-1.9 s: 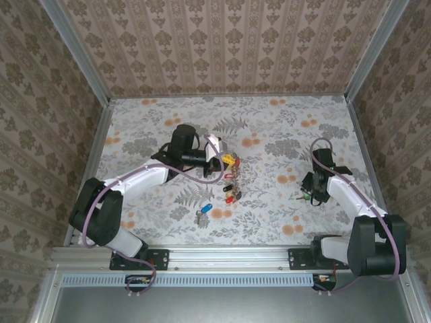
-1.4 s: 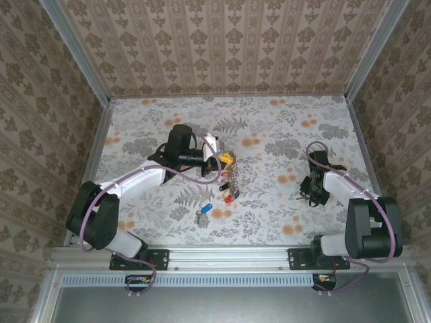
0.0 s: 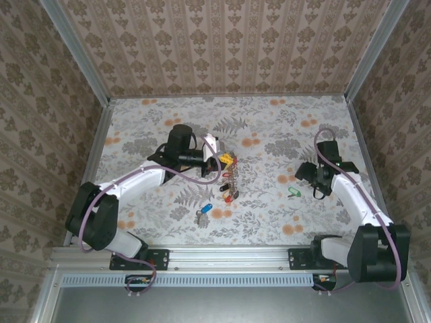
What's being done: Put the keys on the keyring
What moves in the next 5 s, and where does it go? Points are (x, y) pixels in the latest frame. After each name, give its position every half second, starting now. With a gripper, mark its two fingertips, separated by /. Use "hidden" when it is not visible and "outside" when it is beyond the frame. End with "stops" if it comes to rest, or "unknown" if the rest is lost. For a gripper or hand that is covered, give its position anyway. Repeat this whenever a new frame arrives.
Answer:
robot's right gripper: (301, 176)/(319, 186) (296, 190)/(304, 193) (297, 192)/(302, 194) stops

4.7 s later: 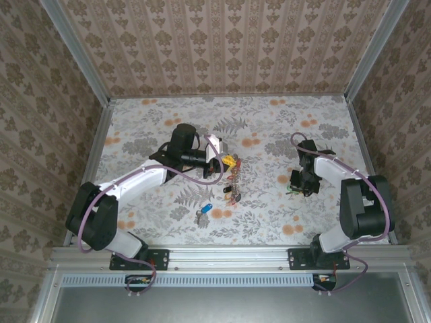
key with green tag: (292, 190) (292, 190) hidden hidden hidden (258, 171) (251, 172) (246, 172) stops
robot's left gripper: (235, 164)/(235, 164) (235, 165)/(235, 165) (235, 165)/(235, 165) (235, 164)/(235, 164) (238, 166)/(238, 166) (243, 171)/(243, 171) (243, 171)/(243, 171) (244, 168)/(244, 168) stops
robot's right gripper: (297, 191)/(299, 192) (297, 191)/(299, 192) (298, 191)/(299, 192) (291, 172)/(292, 172) (275, 166)/(276, 166) (258, 167)/(259, 167) (249, 171)/(249, 170) (246, 167)/(246, 167) (246, 165)/(246, 164) stops

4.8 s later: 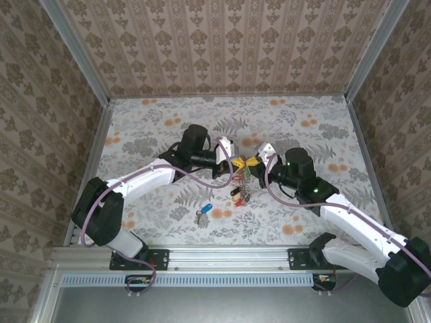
key with green tag: (246, 170) (246, 170) (246, 170) (248, 170) (250, 169) (250, 171) (249, 177) (248, 179) stops
robot's left gripper: (244, 166)/(244, 166) (244, 166)/(244, 166) (244, 167)/(244, 167) (244, 168)/(244, 168) (244, 165)/(244, 165) (245, 168)/(245, 168) (244, 172)/(244, 172) stops
robot's right gripper: (247, 162)/(247, 161) (244, 160)/(245, 160) (247, 163)/(248, 162) (247, 162)/(248, 162) (249, 161)/(250, 161) (256, 163)/(261, 158) (253, 167)/(257, 162) (248, 173)/(250, 168) stops

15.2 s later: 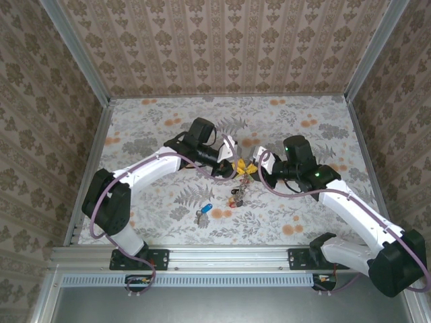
robot's right gripper: (247, 171)/(247, 171) (247, 171)/(247, 171) (246, 172)/(246, 170) (246, 168)/(246, 168) (246, 170)/(247, 170) (246, 171)/(246, 170) (247, 170)/(248, 167) (247, 170)/(249, 167) (252, 171)/(255, 165) (248, 168)/(250, 162) (247, 167)/(248, 165)

